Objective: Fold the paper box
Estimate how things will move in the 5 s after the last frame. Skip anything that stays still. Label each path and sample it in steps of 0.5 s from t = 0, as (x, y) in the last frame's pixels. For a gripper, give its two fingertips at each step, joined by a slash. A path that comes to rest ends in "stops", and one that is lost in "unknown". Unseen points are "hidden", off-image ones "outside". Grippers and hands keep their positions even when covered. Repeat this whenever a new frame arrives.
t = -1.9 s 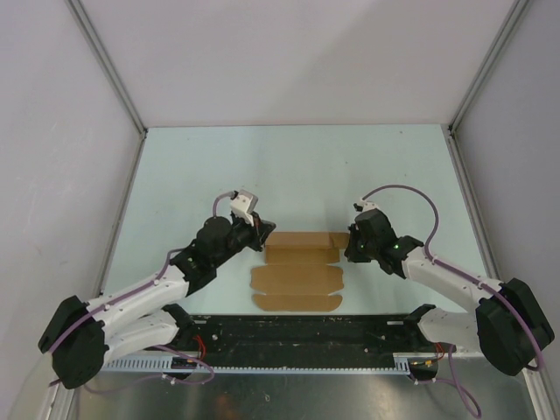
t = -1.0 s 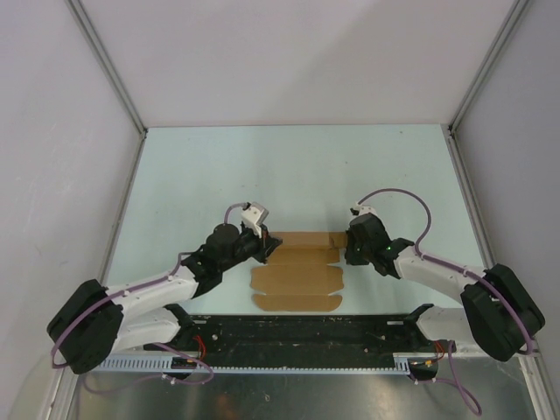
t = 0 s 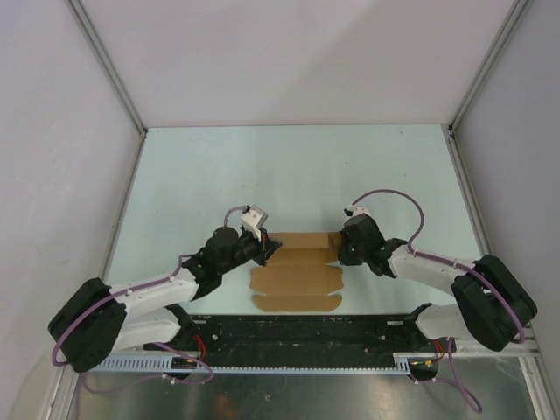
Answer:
robot's right gripper: (339, 256)/(339, 256) (334, 253)/(334, 253) (326, 254)/(326, 254) (321, 256)/(321, 256) (321, 255)/(321, 255) (336, 244)/(344, 243) (344, 228)/(359, 225) (348, 233)/(360, 226) (346, 237)/(356, 232) (348, 238)/(353, 235) (347, 243)/(348, 242)

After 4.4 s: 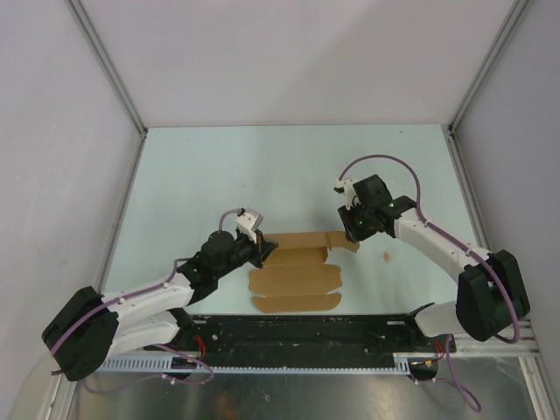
robot's right gripper: (348, 238)/(354, 235) (347, 242)/(349, 241) (339, 247)/(339, 247) (334, 250)/(334, 250) (327, 257)/(328, 256) (321, 259)/(326, 255) (313, 258)/(320, 254) (308, 259)/(318, 253) (305, 261)/(317, 255) (306, 254)/(316, 250) (301, 251)/(311, 247)

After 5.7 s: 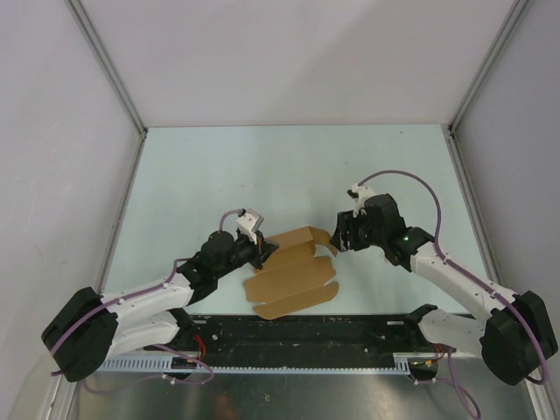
robot's right gripper: (331, 240)/(345, 237) (336, 237)/(349, 232) (327, 245)/(339, 239) (332, 238)/(334, 237) (324, 241)/(326, 240) (320, 245)/(321, 245) (318, 248)/(320, 247) (314, 251)/(317, 249) (314, 248)/(324, 242) (331, 238)/(343, 234) (325, 252)/(337, 247)

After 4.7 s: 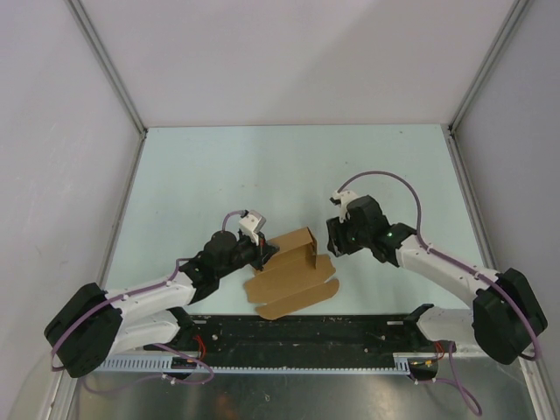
robot's left gripper: (279, 247)/(279, 247) (279, 247)/(279, 247) (279, 245)/(279, 245) (280, 234)/(280, 234) (282, 234)/(282, 234) stops
robot's right gripper: (329, 247)/(341, 241) (320, 254)/(331, 248) (317, 254)/(327, 248) (316, 253)/(326, 248) (315, 254)/(325, 248) (313, 255)/(323, 248) (310, 255)/(319, 247) (306, 250)/(315, 241) (303, 248)/(312, 239) (303, 243)/(308, 238) (304, 238)/(307, 236)

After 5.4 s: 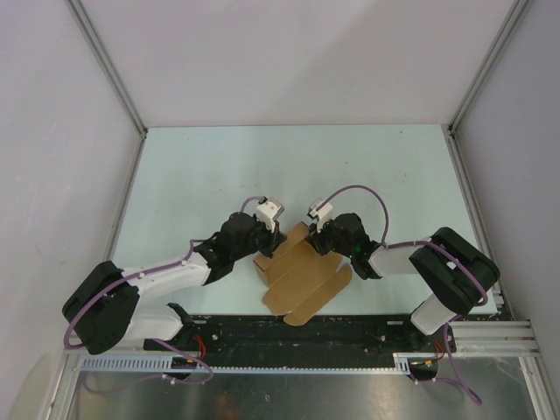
brown cardboard box: (301, 274) (304, 275) (304, 275) (304, 275) (308, 273) (316, 267) (326, 263) (328, 259) stops
robot's left gripper: (286, 236)/(286, 236) (277, 235)/(277, 235) (274, 233)/(274, 233) (274, 233)/(274, 233) (256, 227)/(256, 227) (250, 223)/(250, 223) (249, 223)/(249, 223) (247, 223)/(247, 223) (247, 224)/(247, 224) (248, 225)/(248, 225) (271, 228)/(271, 228)
robot's right gripper: (305, 237)/(306, 235) (306, 236)/(306, 236) (303, 243)/(310, 236) (305, 238)/(306, 238) (307, 230)/(308, 230) (313, 225)/(313, 225) (316, 215)/(316, 214) (331, 221)/(331, 221) (331, 232)/(330, 216) (311, 162)/(328, 147) (383, 179)/(383, 179)

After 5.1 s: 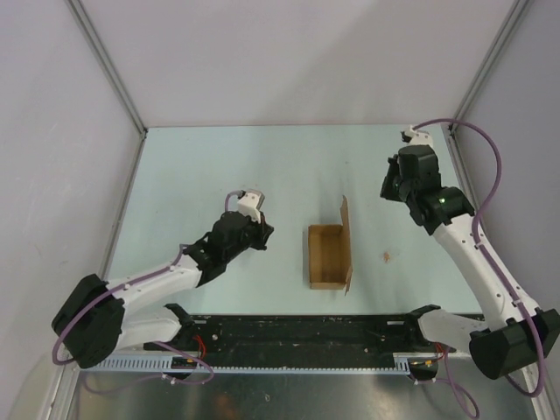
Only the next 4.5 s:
robot's left gripper: (273, 228)/(273, 228) (286, 241)/(286, 241) (297, 256)/(297, 256) (311, 261)/(311, 261) (321, 276)/(321, 276) (326, 284)/(326, 284) (323, 287)/(323, 287) (319, 288)/(321, 289) (303, 285)/(307, 287) (300, 285)/(303, 287)
robot's right gripper: (386, 184)/(386, 184) (371, 227)/(371, 227) (355, 246)/(355, 246) (344, 245)/(344, 245) (334, 242)/(335, 242) (312, 241)/(313, 240) (320, 223)/(324, 223) (375, 222)/(389, 230) (385, 247)/(403, 263) (389, 246)/(402, 261)

